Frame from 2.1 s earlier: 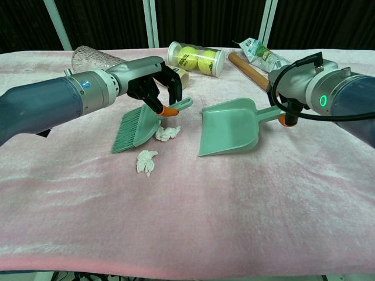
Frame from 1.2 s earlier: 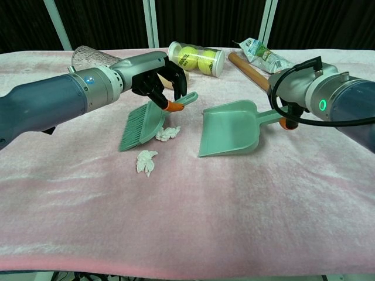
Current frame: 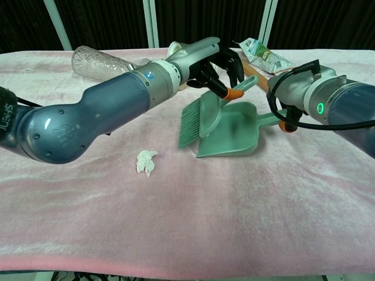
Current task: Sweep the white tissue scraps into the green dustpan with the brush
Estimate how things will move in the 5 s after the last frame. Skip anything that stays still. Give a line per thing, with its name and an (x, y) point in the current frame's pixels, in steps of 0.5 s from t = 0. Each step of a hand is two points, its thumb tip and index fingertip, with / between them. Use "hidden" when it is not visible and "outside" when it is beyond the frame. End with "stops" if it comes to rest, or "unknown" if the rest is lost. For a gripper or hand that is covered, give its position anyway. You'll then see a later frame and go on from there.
green hand brush: (209, 114) (234, 101) (193, 97) (191, 108) (223, 115) (247, 108) (230, 90) (186, 89) (151, 114) (142, 135) (166, 145)
green dustpan: (234, 129) (236, 129) (235, 130) (238, 129) (241, 127) (243, 130) (240, 139) (235, 152) (230, 161) (228, 165) (233, 164)
crumpled white tissue: hidden (210, 132) (210, 132) (210, 132) hidden hidden (236, 142) (230, 156) (224, 166) (222, 170) (225, 168)
crumpled white tissue: hidden hidden (204, 116) (204, 116) hidden hidden (236, 124) (228, 136) (222, 145) (219, 148) (223, 146)
left robot hand: (243, 94)/(235, 88) (273, 73)/(261, 67) (225, 73)/(216, 68) (222, 86)/(214, 81) (257, 93)/(248, 88) (281, 81)/(270, 76) (262, 61)/(251, 56) (216, 60)/(209, 54) (178, 84)/(173, 76) (169, 107)/(164, 100) (197, 117)/(189, 111)
right robot hand: (279, 123)/(274, 111) (281, 122)/(275, 111) (280, 125)/(274, 113) (283, 125)/(276, 112) (286, 122)/(280, 110) (288, 125)/(282, 113) (288, 132)/(280, 120) (284, 145)/(276, 133) (281, 155)/(273, 142) (279, 159)/(271, 146) (282, 157)/(275, 144)

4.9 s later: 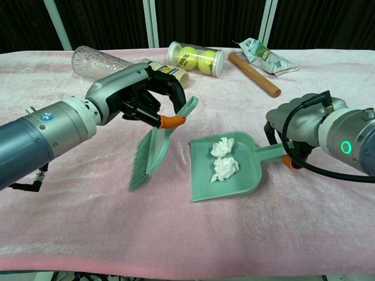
green hand brush: (156, 148) (201, 135) (224, 117) (164, 133) (169, 149) (218, 135) (242, 119) (230, 94) (166, 76) (139, 73) (111, 86)
green dustpan: (232, 165) (234, 162) (235, 162) (235, 163) (235, 164) (234, 162) (235, 159) (238, 160) (242, 158) (246, 160) (247, 162)
crumpled white tissue: (225, 169) (227, 166) (227, 166) (227, 167) (227, 168) (230, 167) (240, 169) (241, 169) (245, 168) (247, 172) (248, 174)
crumpled white tissue: (222, 147) (224, 145) (225, 145) (225, 146) (225, 146) (225, 145) hidden (242, 144) (246, 142) (247, 144) (248, 145)
crumpled white tissue: hidden (171, 160) (172, 162) (172, 162) (172, 162) (204, 162) hidden (227, 154) (229, 153) (232, 156) (233, 157)
left robot hand: (186, 119)/(179, 113) (234, 105)/(225, 99) (257, 84)/(246, 78) (193, 105)/(186, 98) (202, 123)/(195, 117) (251, 106)/(240, 101) (280, 87)/(266, 82) (265, 60)/(253, 53) (196, 47)/(190, 38) (168, 46)/(163, 36) (145, 70)/(140, 59)
right robot hand: (282, 158)/(274, 145) (284, 155)/(277, 142) (285, 156)/(277, 143) (285, 159)/(277, 145) (286, 160)/(277, 146) (285, 157)/(277, 144) (286, 155)/(278, 142) (288, 155)/(281, 143) (292, 154)/(285, 141) (300, 160)/(283, 130) (316, 157)/(292, 114)

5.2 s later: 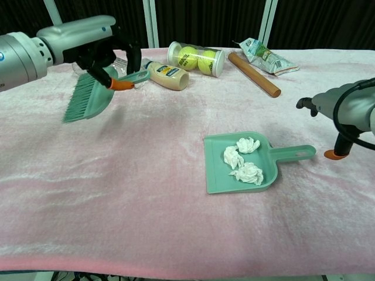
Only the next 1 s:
green hand brush: (97, 95) (78, 130) (78, 142)
left robot hand: (134, 85)/(130, 74) (111, 128)/(110, 115) (96, 130)/(102, 106)
right robot hand: (324, 154)/(298, 107) (331, 150)/(305, 103) (341, 142)/(311, 93)

